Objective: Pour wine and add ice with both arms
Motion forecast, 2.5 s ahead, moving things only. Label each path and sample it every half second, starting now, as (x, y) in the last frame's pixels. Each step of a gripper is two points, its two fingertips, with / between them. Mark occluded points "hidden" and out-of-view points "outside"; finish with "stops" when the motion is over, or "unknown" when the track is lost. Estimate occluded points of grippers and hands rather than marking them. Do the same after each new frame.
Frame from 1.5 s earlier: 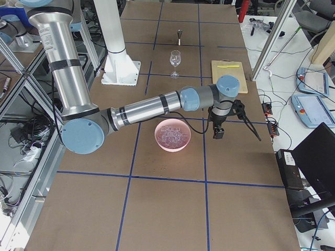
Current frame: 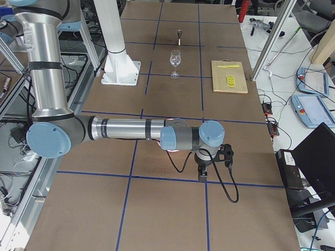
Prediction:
robot's right gripper: (200, 158)/(200, 177) (197, 163)/(196, 182) stops

